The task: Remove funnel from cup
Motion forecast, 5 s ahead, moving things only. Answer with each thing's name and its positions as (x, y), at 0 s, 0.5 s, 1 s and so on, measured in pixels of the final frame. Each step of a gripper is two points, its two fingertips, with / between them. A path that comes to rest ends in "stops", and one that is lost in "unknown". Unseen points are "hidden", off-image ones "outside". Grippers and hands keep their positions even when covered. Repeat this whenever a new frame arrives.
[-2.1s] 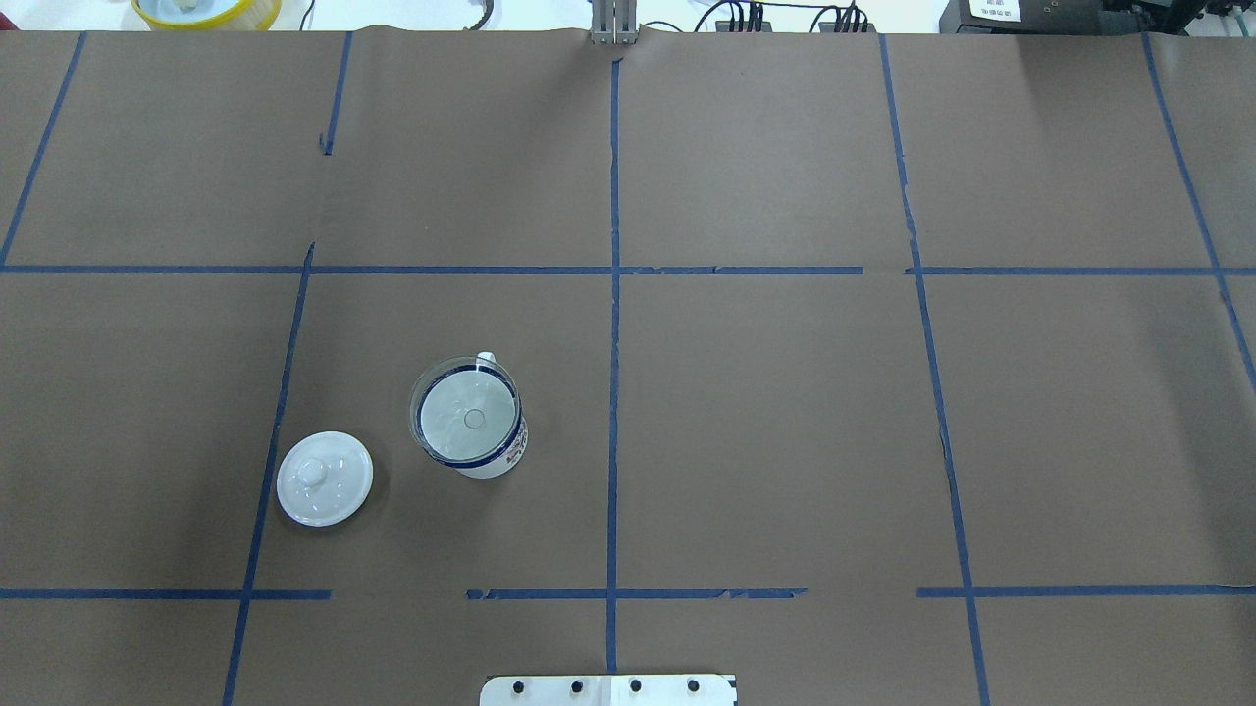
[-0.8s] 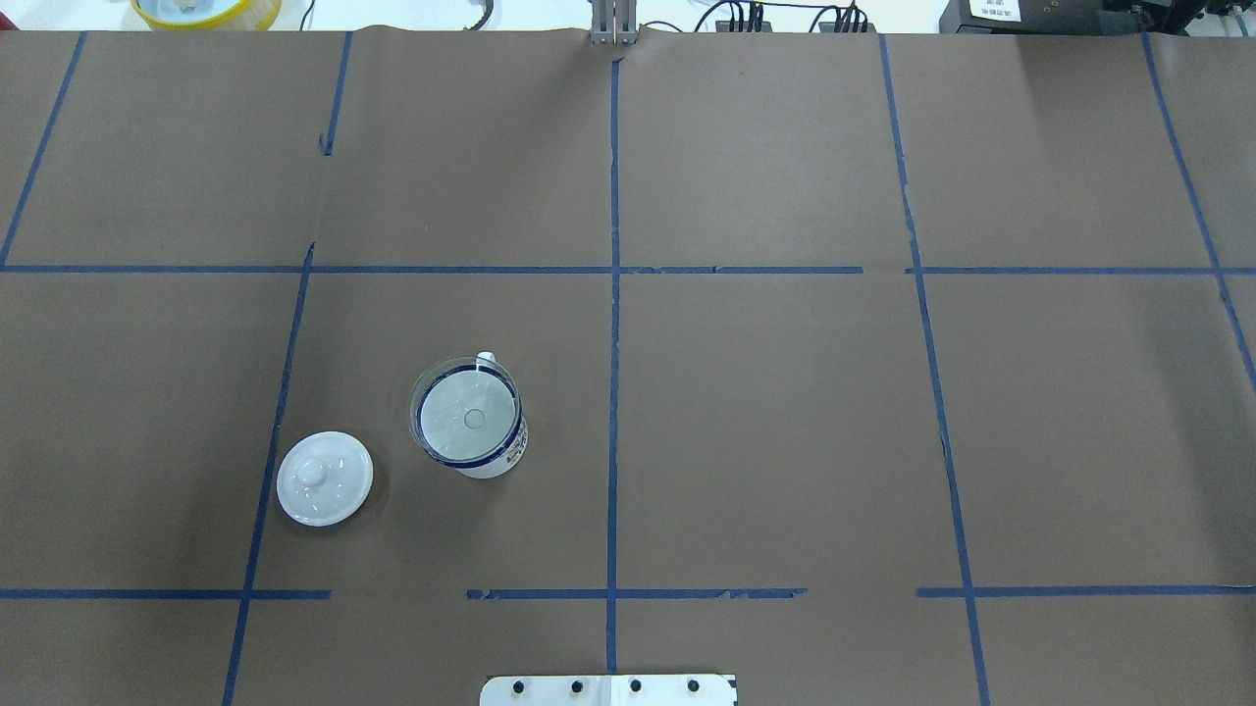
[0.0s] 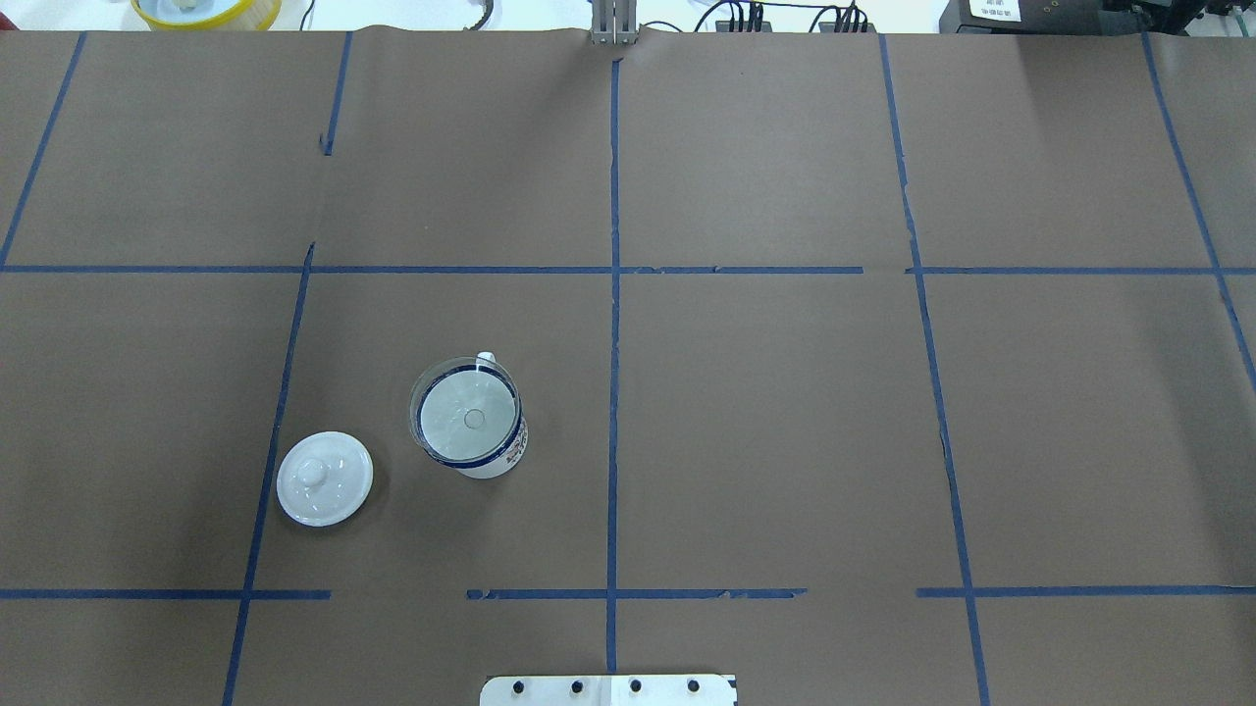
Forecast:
clear funnel: (467, 412) (467, 412) (467, 412) (467, 412) (467, 412) (467, 412) (467, 412) (469, 416) (450, 373) (432, 266) (430, 176)
robot's left gripper: outside outside (52, 274)/(138, 243) (299, 313)/(376, 266) (444, 357)/(506, 300) (476, 394)/(530, 343) (490, 401)/(526, 367) (511, 382)/(514, 379) (492, 325)/(495, 322) (474, 212)/(477, 208) (461, 117)/(464, 113)

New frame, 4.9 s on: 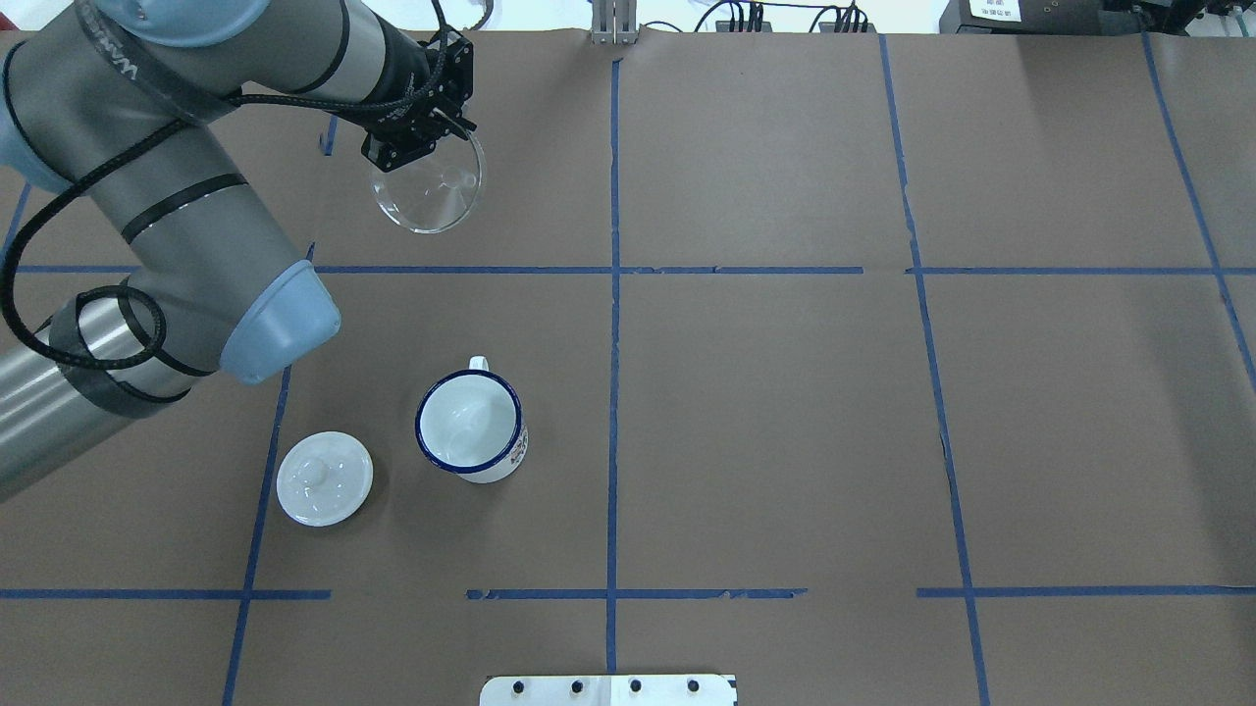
clear funnel: (430, 182) (432, 151) (416, 159) (416, 183) (420, 204) (422, 213) (418, 212) stops
robot's left gripper: (464, 130)/(467, 127) (457, 101)/(459, 97) (425, 118)/(426, 115) (423, 146)/(424, 143) (425, 161)/(426, 158) (428, 180)/(429, 175) (409, 209)/(423, 159) (358, 279)/(391, 219) (299, 344)/(354, 291) (292, 429)/(356, 381) (281, 475)/(347, 429)

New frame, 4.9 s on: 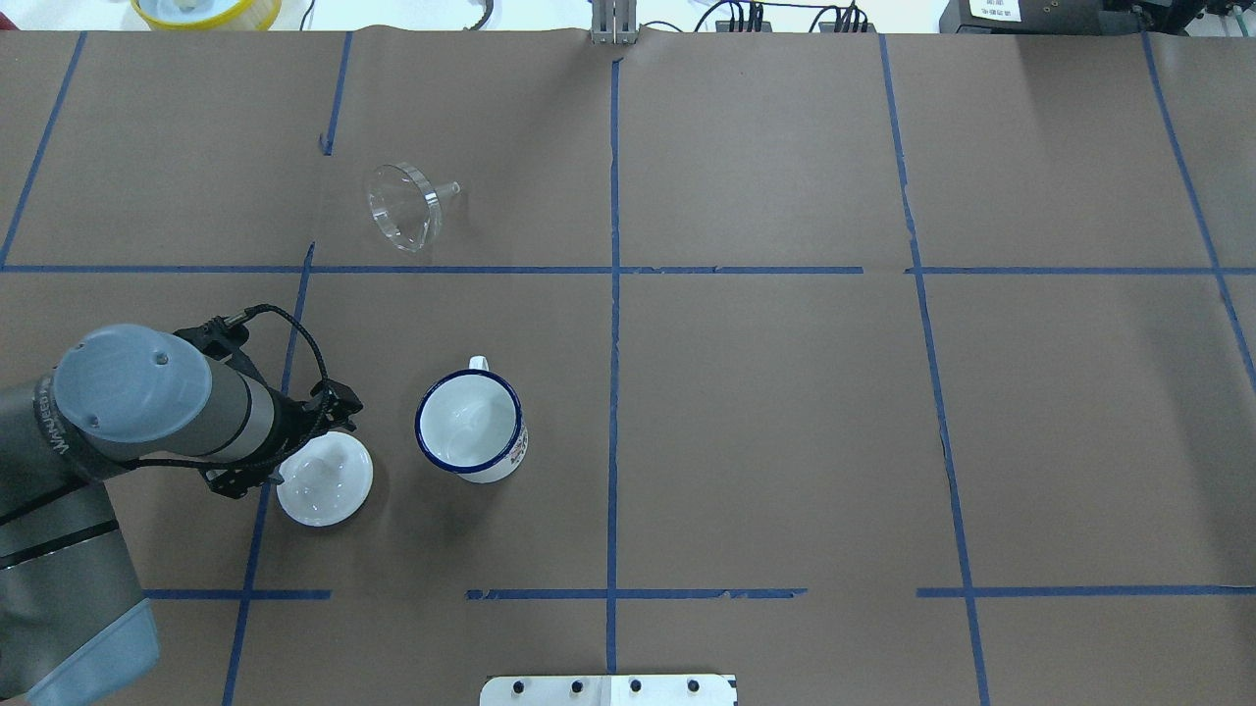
white lid with knob: (324, 479) (324, 479) (328, 476) (325, 459) (340, 436) (406, 427) (455, 419) (465, 414) stops
robot's left gripper: (281, 472)/(348, 425) (285, 487)/(349, 443) (298, 489)/(345, 457) (308, 472)/(335, 453) (307, 445)/(336, 423) (389, 436)/(418, 414) (435, 423)/(463, 403) (448, 417)/(475, 397) stops

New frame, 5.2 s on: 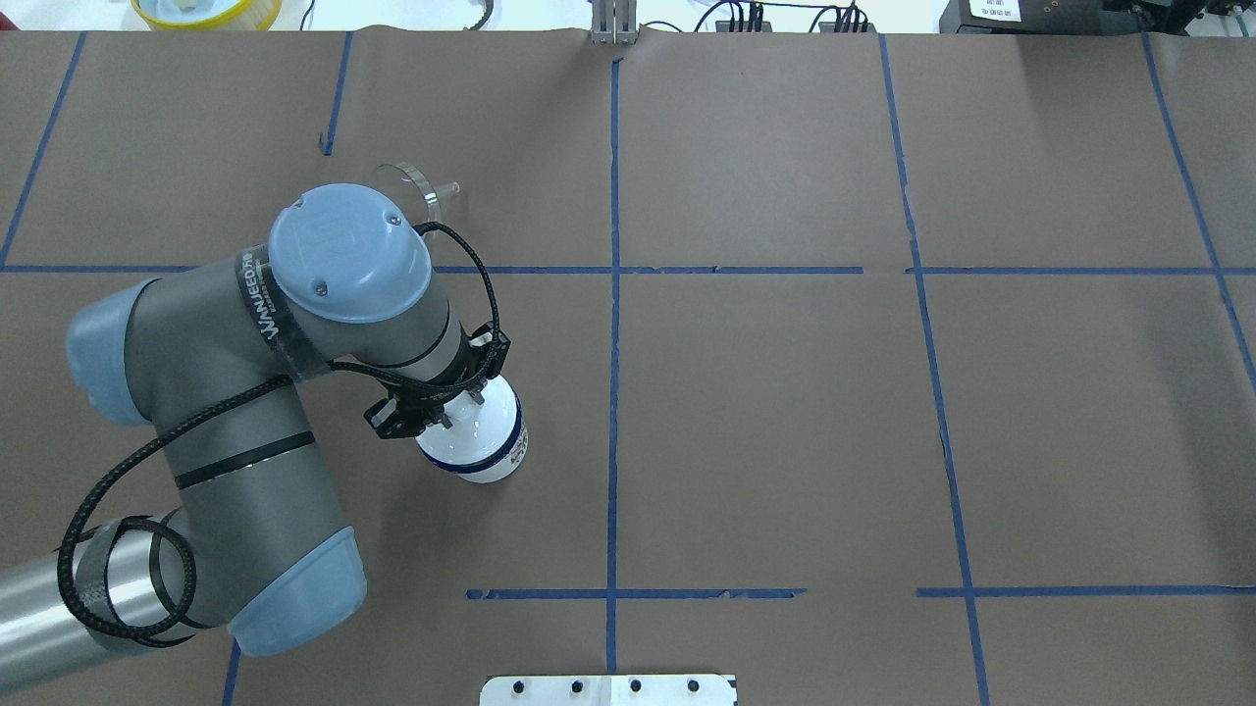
robot's left gripper: (447, 419)/(474, 399) (437, 425)/(483, 391) (412, 420)/(487, 372) (273, 312)/(360, 288) outside/(93, 229) outside outside outside outside outside outside

